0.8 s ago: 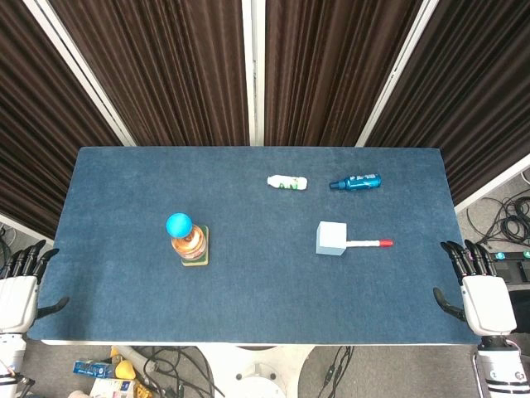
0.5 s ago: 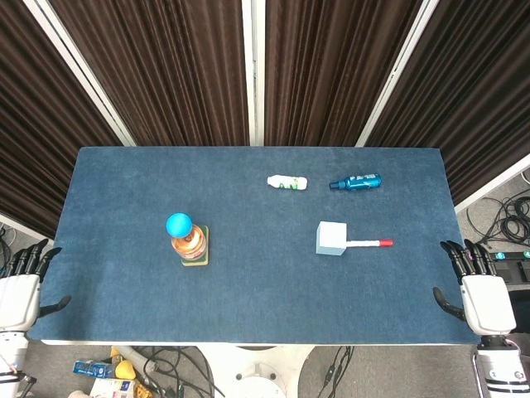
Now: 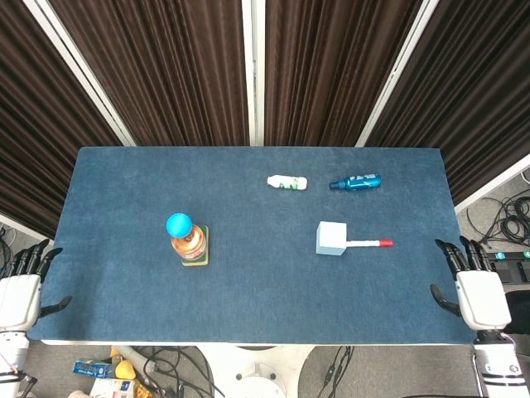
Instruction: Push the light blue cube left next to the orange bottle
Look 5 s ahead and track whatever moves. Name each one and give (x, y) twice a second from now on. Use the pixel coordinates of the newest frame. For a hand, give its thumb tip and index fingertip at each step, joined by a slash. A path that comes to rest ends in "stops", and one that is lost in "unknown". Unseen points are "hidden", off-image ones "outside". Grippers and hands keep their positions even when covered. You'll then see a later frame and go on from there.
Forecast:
light blue cube: (331, 238) (331, 238) (331, 238) (331, 238) (331, 238) (331, 237) (330, 237) (314, 237) (274, 242) (262, 244) (252, 245)
white marker with red cap: (369, 243) (369, 243) (369, 243) (369, 243) (369, 243) (369, 244) (374, 240) (352, 237) (310, 235) (299, 238) (290, 242)
left robot hand: (71, 297)/(62, 249) (70, 301)/(60, 252) (69, 302)/(60, 253) (69, 303)/(60, 254) (68, 303)/(60, 255) (67, 304)/(58, 255) (68, 303)/(59, 255) (67, 305)/(57, 256) stops
right robot hand: (431, 285)/(436, 240) (403, 264)/(398, 238) (386, 256)/(381, 234) (372, 249)/(367, 231) (370, 248)/(365, 233) (368, 247)/(364, 233) (379, 244)/(373, 230) (356, 241)/(350, 226) (313, 239)/(305, 225) (301, 242)/(293, 228) (292, 246)/(284, 232)

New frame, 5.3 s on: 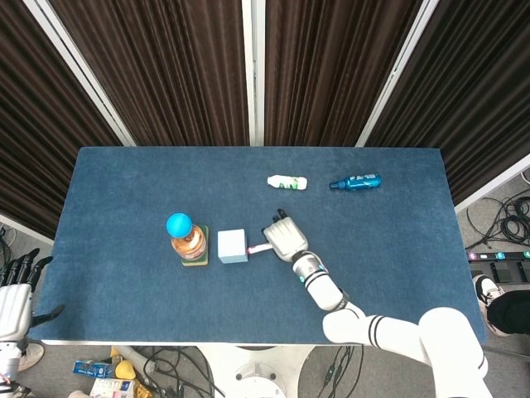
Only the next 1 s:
light blue cube: (233, 246) (221, 245) (221, 245)
white marker with red cap: (270, 245) (263, 245) (322, 243)
right robot hand: (272, 250)/(264, 235) (267, 248)/(258, 234) (325, 246)/(318, 231)

